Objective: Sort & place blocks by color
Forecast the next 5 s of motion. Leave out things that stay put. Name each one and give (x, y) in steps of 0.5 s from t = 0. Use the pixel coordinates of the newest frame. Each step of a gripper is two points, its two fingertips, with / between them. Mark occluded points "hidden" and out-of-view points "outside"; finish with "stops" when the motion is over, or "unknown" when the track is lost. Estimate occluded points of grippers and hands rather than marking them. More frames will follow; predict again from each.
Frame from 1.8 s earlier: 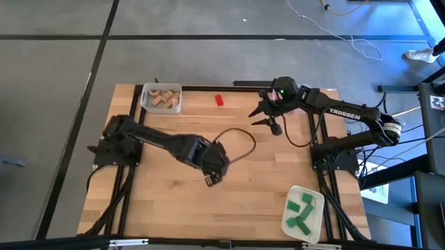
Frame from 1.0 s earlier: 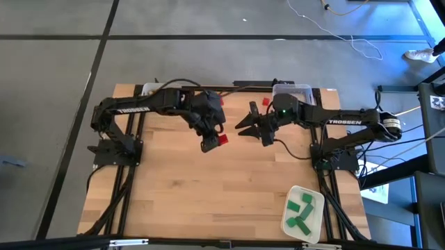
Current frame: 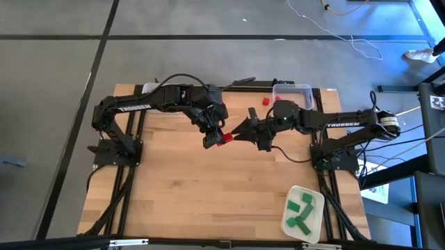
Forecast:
red rectangular block: (225, 139) (225, 140) (225, 140) (225, 129) (225, 122) hidden hidden hidden (286, 105) stops
robot's left gripper: (224, 138)/(225, 142) (224, 138)/(225, 142) (224, 136)/(225, 141) (225, 128)/(225, 134) (215, 103)/(216, 111) (203, 93)/(204, 101) (199, 85)/(201, 93) (198, 81)/(200, 88) (195, 77)/(198, 84) (201, 81)/(203, 88) (212, 89)/(214, 95)
robot's right gripper: (234, 139)/(231, 133) (228, 142)/(226, 137) (227, 141)/(226, 139) (226, 134)/(226, 132) (234, 106)/(234, 104) (272, 91)/(274, 90) (291, 96)/(294, 95) (288, 98)/(290, 98) (283, 98)/(289, 97) (276, 89)/(280, 85) (266, 96)/(269, 91)

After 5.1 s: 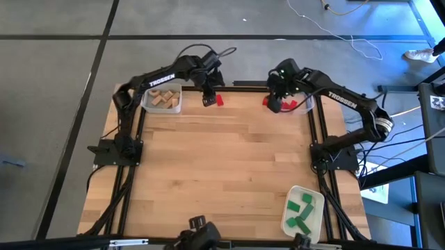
small red cube: (266, 101) hidden (266, 101) hidden hidden hidden hidden hidden hidden hidden (250, 101)
clear plastic container: (293, 99) (293, 99) (293, 99) (293, 99) (293, 99) (293, 99) (293, 99) (292, 104) (292, 108) stops
red rectangular block: (293, 105) (293, 105) (293, 105) (293, 105) (293, 105) (293, 105) (293, 105) (290, 111) (288, 115) stops
robot's left gripper: (213, 92)/(215, 98) (218, 90)/(219, 96) (214, 83)/(216, 88) stops
robot's right gripper: (266, 97)/(268, 92) (261, 104)/(262, 98) (247, 97)/(252, 94) (251, 97)/(257, 96) (257, 103)/(264, 102) (260, 101)/(266, 100) (261, 101)/(267, 101) (251, 101)/(257, 100) (246, 100)/(252, 97) (247, 90)/(253, 89) (248, 95)/(253, 93)

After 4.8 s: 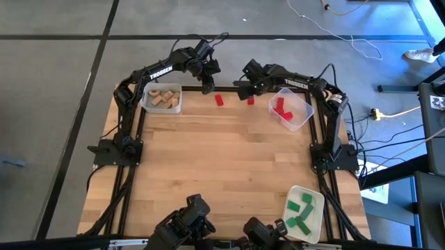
small red cube: (250, 101) (250, 101) (250, 101) (251, 101) (251, 101) (255, 97) (267, 94) hidden hidden (293, 122) (294, 123)
robot's right gripper: (248, 95)/(254, 93) (249, 94)/(252, 93) (247, 96)/(254, 94) (247, 99)/(254, 97) (247, 102)/(254, 100) (250, 101)/(254, 99) (266, 94)/(271, 90) (284, 107)/(289, 104) (287, 118)/(292, 116) (286, 117)/(295, 113) (282, 112)/(292, 108)

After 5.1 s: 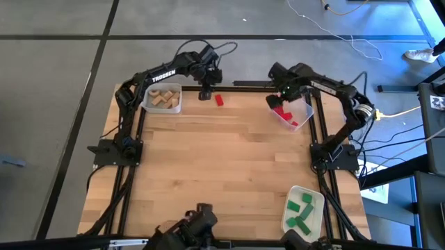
robot's left gripper: (215, 85)/(215, 91) (219, 91)/(217, 97) (207, 85)/(207, 90) (203, 81)/(203, 86) (203, 81)/(203, 86) (207, 81)/(207, 86) (214, 90)/(214, 95) (219, 97)/(218, 100) (216, 96)/(216, 96) (217, 100)/(217, 100) (227, 97)/(227, 97)
robot's right gripper: (280, 106)/(290, 102) (259, 86)/(268, 81) (231, 85)/(237, 79) (219, 100)/(225, 93) (221, 104)/(227, 97) (218, 105)/(223, 98) (221, 98)/(223, 89) (219, 84)/(222, 74) (219, 79)/(222, 68) stops

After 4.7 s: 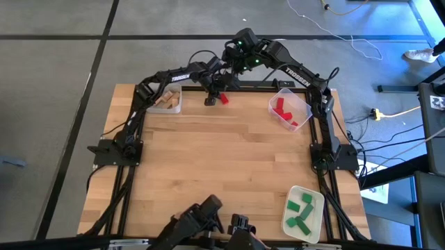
robot's left gripper: (221, 99)/(221, 99) (226, 91)/(226, 91) (205, 65)/(205, 65) (199, 56)/(199, 56) stops
robot's right gripper: (219, 79)/(222, 68) (220, 79)/(223, 68) (229, 75)/(233, 64) (229, 92)/(232, 82) (227, 102)/(230, 93) (228, 101)/(232, 93) (229, 101)/(233, 94) (231, 102)/(235, 96) (232, 101)/(234, 98) (236, 102)/(238, 98) (255, 100)/(258, 97)

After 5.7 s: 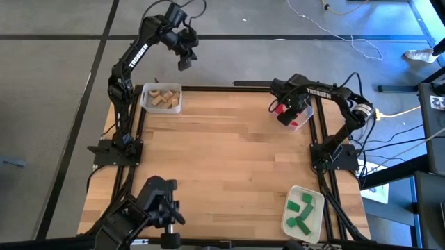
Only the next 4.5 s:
red rectangular block: (279, 110) (279, 110) (278, 110) (278, 110) (277, 110) (279, 109) (280, 106) (284, 103) (287, 100) (289, 99)
red rectangular block: hidden hidden (284, 114) (284, 114) (284, 114) (285, 113) (286, 111) (287, 109) (289, 106) (289, 106)
clear plastic container: (291, 109) (291, 109) (291, 109) (291, 109) (291, 109) (292, 109) (294, 108) (296, 106) (298, 105) (300, 105)
red rectangular block: (280, 103) (280, 103) (280, 103) (280, 103) (281, 103) (283, 102) (286, 101) (291, 99) (296, 98) (299, 97)
red rectangular block: hidden hidden (290, 117) (290, 117) (290, 117) (290, 117) (291, 116) (292, 113) (293, 110) (293, 109)
robot's left gripper: (197, 58)/(197, 58) (197, 73)/(197, 73) stops
robot's right gripper: (295, 117)/(299, 113) (293, 118)/(297, 115) (290, 118)/(297, 112) (260, 103)/(265, 98) (258, 110)/(259, 110) (264, 108)/(264, 108) (270, 103)/(270, 103) (276, 97)/(276, 97) (281, 94)/(281, 94) (284, 93)/(284, 93)

